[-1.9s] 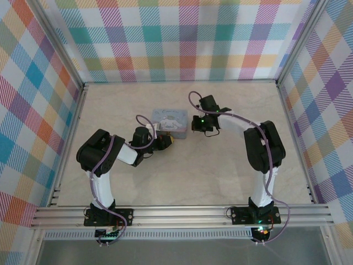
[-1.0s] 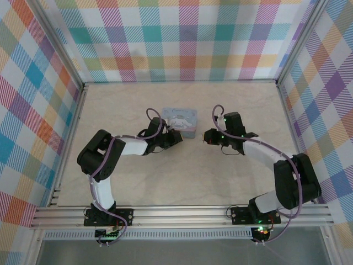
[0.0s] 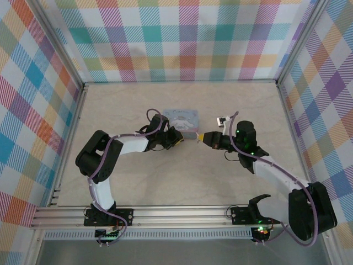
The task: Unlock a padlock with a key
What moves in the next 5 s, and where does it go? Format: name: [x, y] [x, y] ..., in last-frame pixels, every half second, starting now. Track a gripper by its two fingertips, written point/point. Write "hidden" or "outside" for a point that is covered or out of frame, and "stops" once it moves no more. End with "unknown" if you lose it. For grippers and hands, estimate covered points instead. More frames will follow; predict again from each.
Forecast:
small metal key: [197, 139] [197, 140] [194, 142] [190, 144] [188, 143] [187, 140] [186, 139] [186, 138] [185, 137] stops
robot's left gripper: [182, 137]/[182, 136] [182, 134]/[183, 133] [183, 133]/[184, 133] [184, 131]/[185, 130] stops
robot's right gripper: [200, 135]/[200, 135] [200, 133]/[200, 134] [195, 139]/[195, 139] [190, 141]/[190, 141] [189, 141]/[189, 142] [188, 139]/[188, 139] [188, 138]/[188, 138] [188, 137]/[188, 137] [187, 135]/[187, 136] stops

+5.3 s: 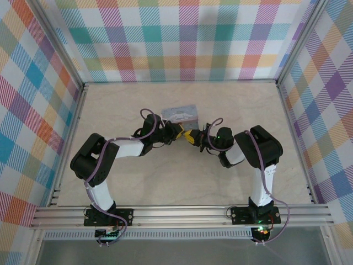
light blue tin box: [180, 120] [179, 119] [178, 119] [181, 122] [183, 126] stops
robot's left gripper: [183, 128]/[184, 128] [182, 126]/[182, 125] [181, 127]/[182, 126] [184, 133]/[184, 132] stops
robot's right gripper: [186, 132]/[186, 132] [184, 129]/[184, 130] [184, 130]/[184, 131] [191, 136]/[191, 139] [197, 147]/[197, 150] [193, 143]/[196, 145] [188, 146]/[195, 144] [183, 143]/[190, 141] [182, 139]/[189, 136] [181, 141]/[187, 138] [183, 140]/[183, 139]

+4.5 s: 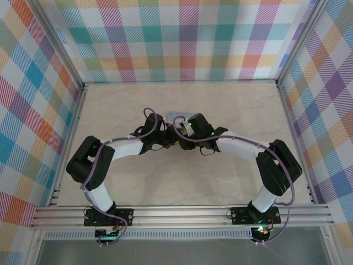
robot's left gripper: [183, 135]/[184, 134] [182, 135]/[183, 134] [179, 140]/[183, 137] [170, 143]/[176, 139] [156, 135]/[163, 129] [158, 124]/[166, 118] [159, 125]/[166, 120] [160, 126]/[167, 120] stops
robot's right gripper: [181, 141]/[187, 138] [183, 140]/[183, 139] [183, 145]/[183, 145] [183, 150]/[184, 150] [184, 153]/[184, 152] [184, 153]/[184, 152] [185, 151]/[185, 151] [186, 151]/[186, 150] [185, 150]/[185, 150] [185, 150]/[185, 149] [178, 146]/[178, 145]

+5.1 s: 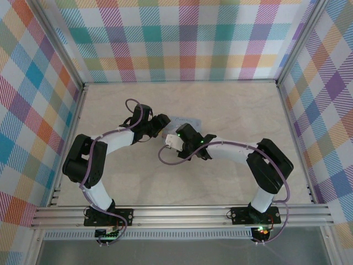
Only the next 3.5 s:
robot's left gripper: [161, 126]/[168, 120] [151, 128]/[160, 121] [138, 136]/[152, 126] [135, 141]/[149, 131] [134, 142]/[149, 132] [126, 137]/[143, 128] [98, 132]/[118, 126] [103, 135]/[122, 131]
robot's right gripper: [179, 146]/[179, 146] [187, 141]/[188, 141] [219, 131]/[219, 131] [232, 138]/[233, 138] [228, 140]/[233, 140] [223, 130]/[243, 131] [239, 128]/[259, 132] [241, 128]/[261, 132]

